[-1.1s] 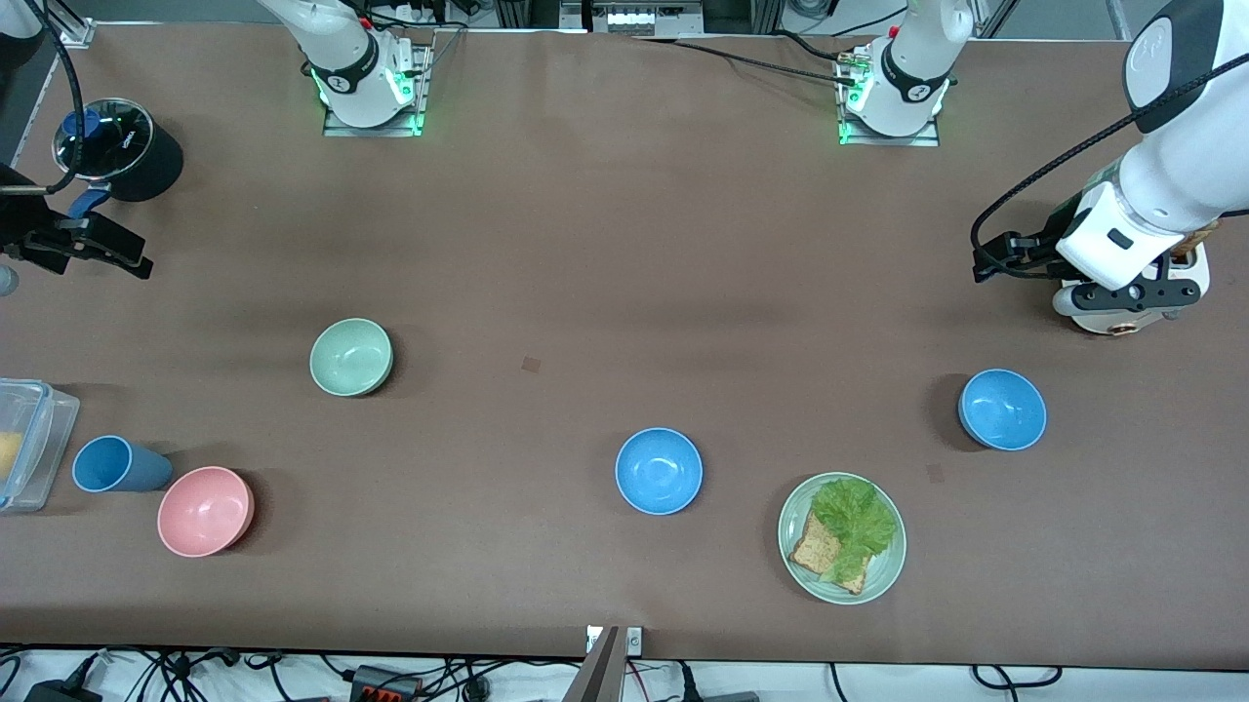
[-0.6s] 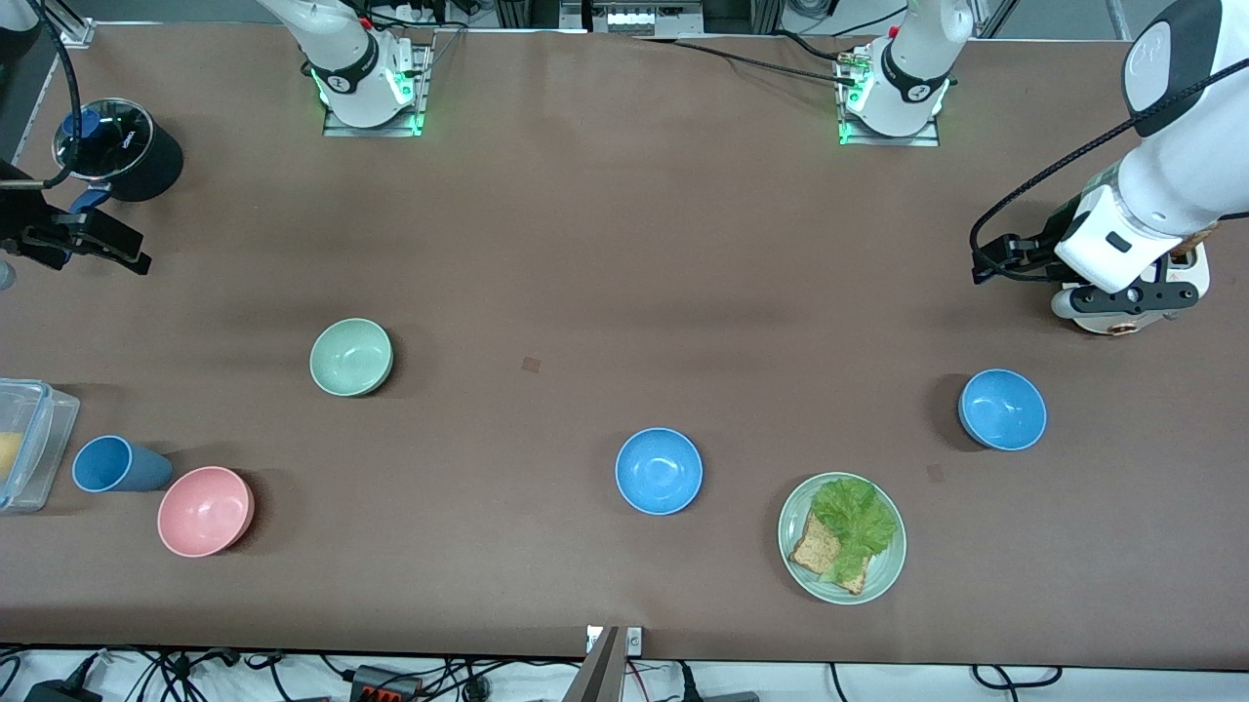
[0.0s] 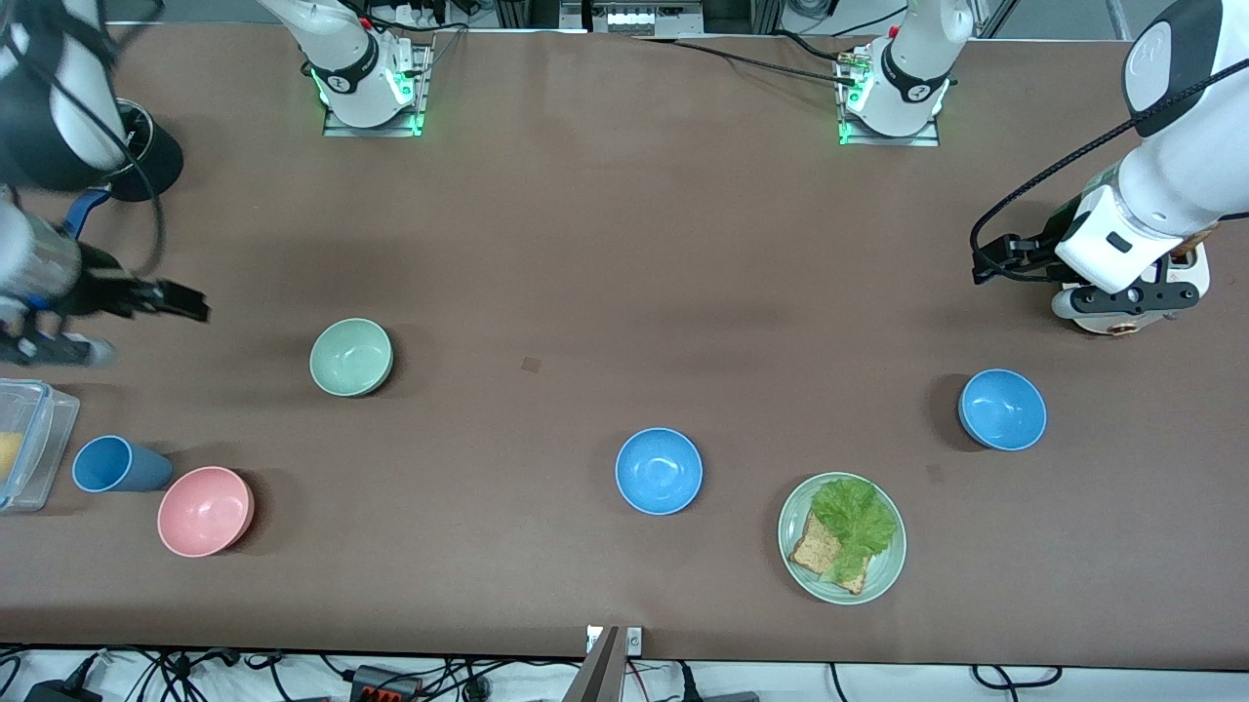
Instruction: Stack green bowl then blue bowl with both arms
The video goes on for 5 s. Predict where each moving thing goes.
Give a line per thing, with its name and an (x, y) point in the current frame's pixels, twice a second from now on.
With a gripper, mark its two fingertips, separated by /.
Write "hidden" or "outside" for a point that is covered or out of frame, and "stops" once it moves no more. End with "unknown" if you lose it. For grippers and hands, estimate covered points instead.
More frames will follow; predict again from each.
green bowl: (351, 357) (351, 357) (362, 362) (373, 368) (384, 374) (535, 338) (620, 308) (615, 304) stops
blue bowl: (1001, 409) (1001, 409) (1001, 409) (1001, 409) (1001, 409) (1001, 409) (1001, 410) (1003, 415) (979, 412) (873, 395) (775, 363)
robot's left gripper: (977, 278)/(1044, 274) (978, 278)/(1045, 275) (980, 279)/(1047, 276) (977, 283)/(1043, 279) (991, 326)/(1053, 322) (1015, 419)/(1068, 425) (1011, 432)/(1058, 441) (1030, 433)/(1038, 435) (1017, 427)/(1020, 428) (928, 404)/(930, 405) (724, 358)/(727, 358)
robot's right gripper: (138, 312)/(205, 316) (233, 369)/(291, 370) (284, 373)/(336, 371) (304, 371)/(331, 370) (333, 376)/(336, 376) (493, 342)/(495, 342) (578, 311)/(581, 311) (574, 307)/(576, 306) (566, 318)/(597, 320) (417, 362)/(480, 372) (235, 384)/(299, 398)

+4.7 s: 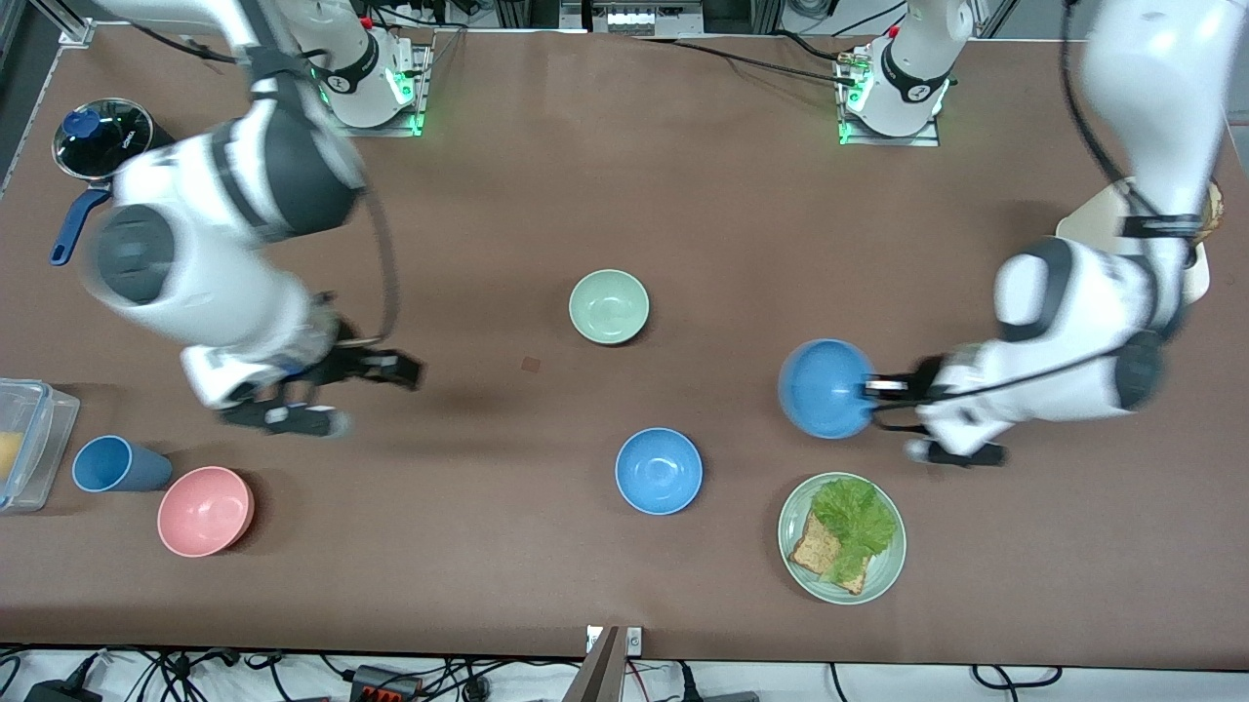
blue bowl: (827, 388) (749, 352) (671, 315) (621, 294) (616, 297) stops
robot's left gripper: (860, 392)/(863, 392) (689, 339)/(691, 339) (653, 290)/(655, 290) (658, 290)/(660, 290) (646, 292)/(648, 291) (636, 303)/(651, 296) (676, 327)/(704, 313) (780, 372)/(813, 367) (906, 397)/(943, 406) (1022, 311)/(1088, 322) (998, 278)/(1069, 289)
robot's right gripper: (347, 375)/(412, 384) (192, 376)/(256, 392) (32, 333)/(109, 343) (36, 291)/(113, 298) (53, 268)/(129, 275) stops

